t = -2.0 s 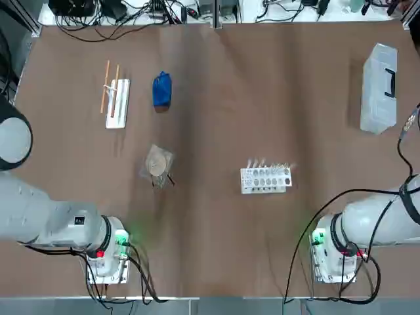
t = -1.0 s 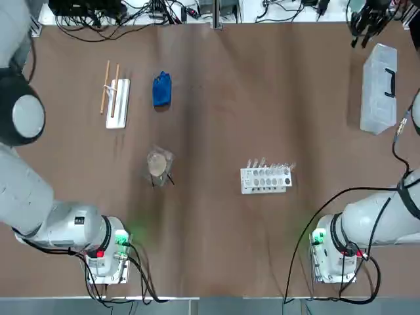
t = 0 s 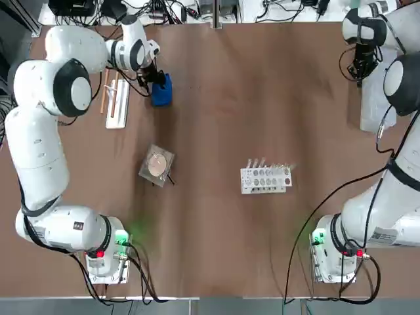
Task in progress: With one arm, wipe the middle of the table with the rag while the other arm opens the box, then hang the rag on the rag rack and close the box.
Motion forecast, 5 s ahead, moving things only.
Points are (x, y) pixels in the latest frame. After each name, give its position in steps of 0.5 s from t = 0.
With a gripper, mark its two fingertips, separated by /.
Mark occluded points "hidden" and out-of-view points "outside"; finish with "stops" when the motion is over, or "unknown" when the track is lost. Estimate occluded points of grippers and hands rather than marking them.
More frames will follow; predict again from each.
blue rag: (162, 90) (175, 90) (188, 91) (207, 92) (228, 94) (237, 102) (231, 95) (223, 89) (217, 88) (211, 86) (222, 94)
clear plastic box with hinged lid: (379, 89) (379, 89) (379, 89) (379, 89) (379, 89) (379, 89) (379, 89) (382, 89) (387, 89) (392, 90) (393, 90)
left gripper: (152, 89)/(163, 86) (169, 87)/(178, 84) (186, 84)/(192, 82) (206, 82)/(210, 81) (226, 82)/(231, 81) (236, 91)/(240, 89) (227, 86)/(232, 84) (219, 81)/(223, 79) (213, 79)/(218, 77) (208, 77)/(212, 75) (222, 87)/(227, 85)
right gripper: (351, 74)/(360, 86) (357, 77)/(364, 87) (364, 80)/(369, 88) (369, 80)/(374, 86) (375, 77)/(379, 83) (368, 81)/(372, 87) (367, 82)/(371, 89) (377, 84)/(381, 90) (394, 85)/(398, 92) (411, 86)/(415, 94) (409, 91)/(419, 98)

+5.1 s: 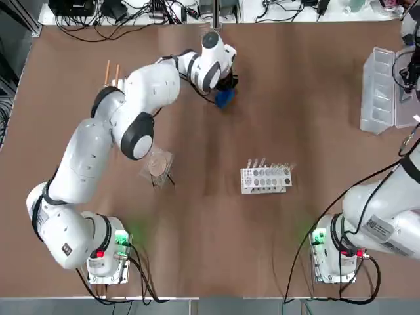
blue rag: (224, 96) (239, 104) (212, 97) (185, 90) (157, 84) (124, 74) (106, 71) (105, 74) (107, 76) (111, 78) (114, 79)
left gripper: (226, 90)/(231, 88) (240, 96)/(245, 94) (209, 88)/(213, 87) (178, 81)/(182, 80) (148, 70)/(153, 69) (113, 56)/(118, 55) (95, 53)/(100, 52) (94, 58)/(98, 57) outside outside outside
right gripper: (408, 92)/(419, 98) (380, 51)/(394, 53) (365, 35)/(384, 37) (350, 20)/(374, 21) (350, 16)/(375, 18) (355, 19)/(374, 20) outside outside outside outside outside

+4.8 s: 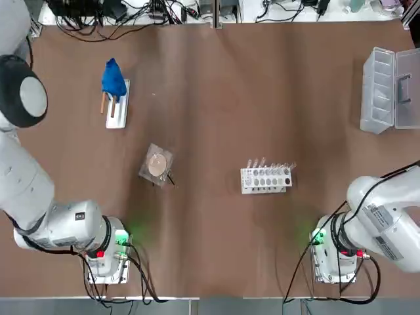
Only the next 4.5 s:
clear plastic box with hinged lid: (393, 90) (393, 90) (381, 87) stops
right gripper: outside outside (400, 81)/(401, 84) (395, 76)/(394, 83) (389, 72)/(388, 82) (381, 60)/(383, 70) (370, 38)/(381, 43) (359, 15)/(379, 16) (351, 8)/(375, 7) (347, 10)/(371, 10)

